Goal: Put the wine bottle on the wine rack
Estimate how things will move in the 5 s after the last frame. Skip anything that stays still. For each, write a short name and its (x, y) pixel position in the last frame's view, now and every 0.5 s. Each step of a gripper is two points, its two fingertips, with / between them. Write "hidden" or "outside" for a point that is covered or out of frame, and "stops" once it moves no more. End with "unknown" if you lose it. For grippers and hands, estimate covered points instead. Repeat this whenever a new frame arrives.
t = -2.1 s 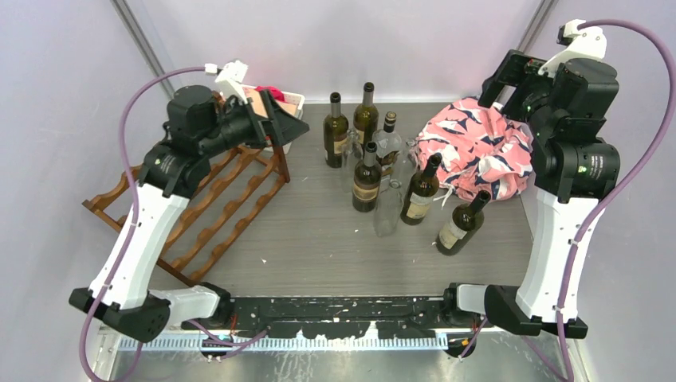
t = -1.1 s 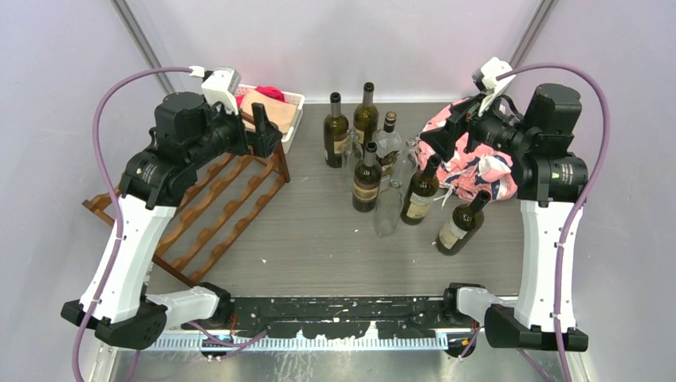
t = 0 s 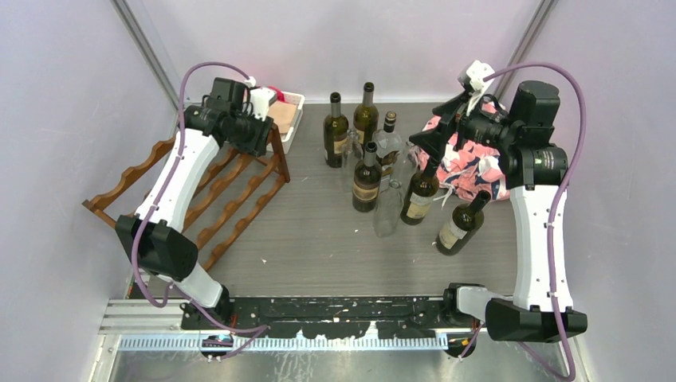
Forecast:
wooden wine rack: (192, 191) (192, 191) (195, 194) (202, 196) (210, 195) (232, 178) (238, 171) (237, 160) (240, 153) stops
robot's left gripper: (254, 147)/(265, 151) (261, 149)/(264, 152) (262, 154)/(266, 156) (272, 164)/(275, 166) (284, 166)/(287, 169) (306, 160)/(309, 163) (307, 153)/(309, 156) (304, 146)/(306, 148) (297, 123)/(309, 138) (276, 113)/(295, 125) (344, 174)/(366, 196)
robot's right gripper: (411, 136)/(433, 111) (409, 128)/(429, 105) (405, 119)/(425, 98) (405, 118)/(424, 97) (404, 120)/(423, 100) (405, 122)/(424, 102) (405, 122)/(424, 102) (405, 126)/(424, 106) (405, 131)/(424, 111) (408, 148)/(427, 123) (441, 133)/(477, 123)

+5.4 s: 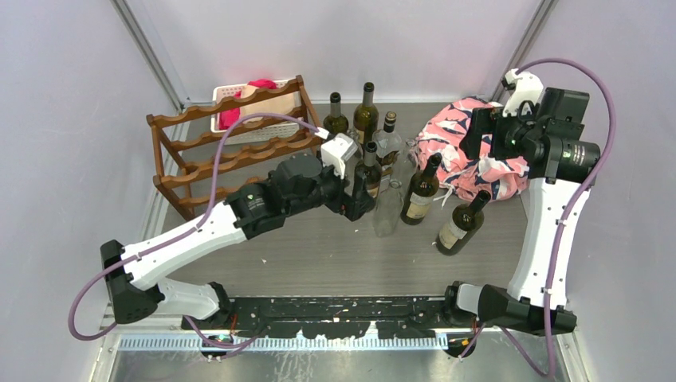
clear glass wine bottle: (388, 209) (388, 209) (388, 209) (388, 209) (386, 214) (369, 238) (360, 241) (356, 239) (352, 241) (347, 251) (345, 256)
robot's left gripper: (351, 183)/(375, 200) (337, 207)/(359, 223) (324, 214)/(344, 231) (322, 214)/(342, 233) (324, 214)/(345, 234) (337, 227)/(351, 256) (348, 229)/(359, 259) (350, 235)/(358, 255) (340, 239)/(347, 258) (325, 255)/(327, 275) (327, 253)/(328, 273)
robot's right gripper: (460, 145)/(496, 140) (422, 178)/(443, 157) (385, 193)/(400, 169) (385, 198)/(397, 181) (385, 200)/(391, 191) (374, 219)/(379, 210) (369, 222)/(372, 214) (368, 216)/(372, 209) (367, 228)/(373, 210) (381, 234)/(382, 206) (390, 253)/(378, 221)

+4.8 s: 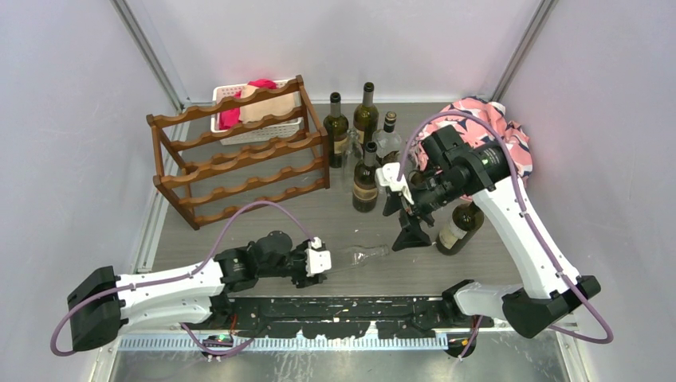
clear glass wine bottle: (344, 256) (346, 256) (348, 253) (350, 246) (350, 244) (350, 237) (346, 231) (346, 239) (337, 242) (324, 231) (314, 201)
robot's left gripper: (324, 256)/(326, 275) (332, 254)/(333, 274) (331, 256)/(333, 275) (331, 253)/(334, 272) (327, 248)/(332, 275) (310, 230)/(322, 260) (283, 196)/(306, 225) (278, 189)/(302, 218) (258, 183)/(286, 211) (238, 181)/(270, 205) (238, 179)/(269, 200)
robot's right gripper: (392, 248)/(383, 215) (377, 254)/(366, 221) (366, 260)/(358, 228) (358, 258)/(354, 236) (356, 258)/(353, 238) (359, 247)/(361, 229) (365, 240)/(367, 221) (376, 237)/(373, 216) (355, 261)/(351, 237) (333, 242)/(342, 220) (318, 219)/(335, 204)

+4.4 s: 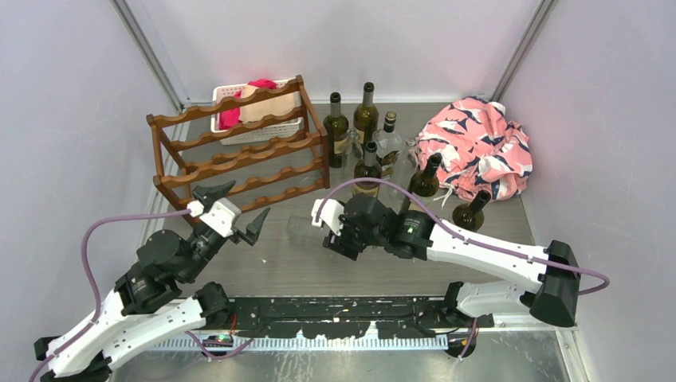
clear glass wine bottle: (325, 235) (314, 202) (313, 197) (309, 190) (307, 183) stops
robot's left gripper: (238, 181)/(270, 205) (237, 178)/(269, 200) (239, 179)/(270, 201) (239, 179)/(270, 200) (237, 179)/(268, 200) (236, 179)/(268, 200) (235, 179)/(267, 199) (221, 178)/(256, 197) (229, 186)/(261, 203) (279, 205)/(302, 212) (290, 201)/(319, 203)
robot's right gripper: (336, 246)/(342, 224) (319, 220)/(335, 205) (316, 220)/(334, 208) (313, 215)/(332, 205) (302, 200)/(320, 192) (296, 190)/(321, 180) (291, 194)/(318, 180) (293, 215)/(315, 191) (323, 193)/(336, 160) (411, 122)/(443, 95) (449, 82)/(488, 78)

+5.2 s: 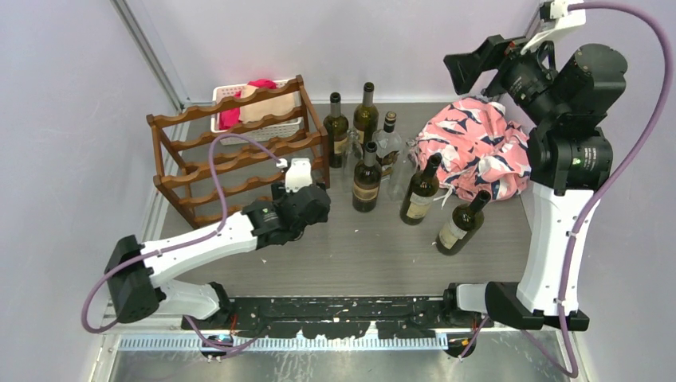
robot's right gripper: (446, 56)/(486, 48) (459, 43)/(498, 30) (519, 35)/(561, 33) (571, 48)/(619, 48) outside (462, 7)/(463, 13) (462, 21)/(458, 19) (477, 26)/(473, 22) (482, 24)/(480, 23) stops

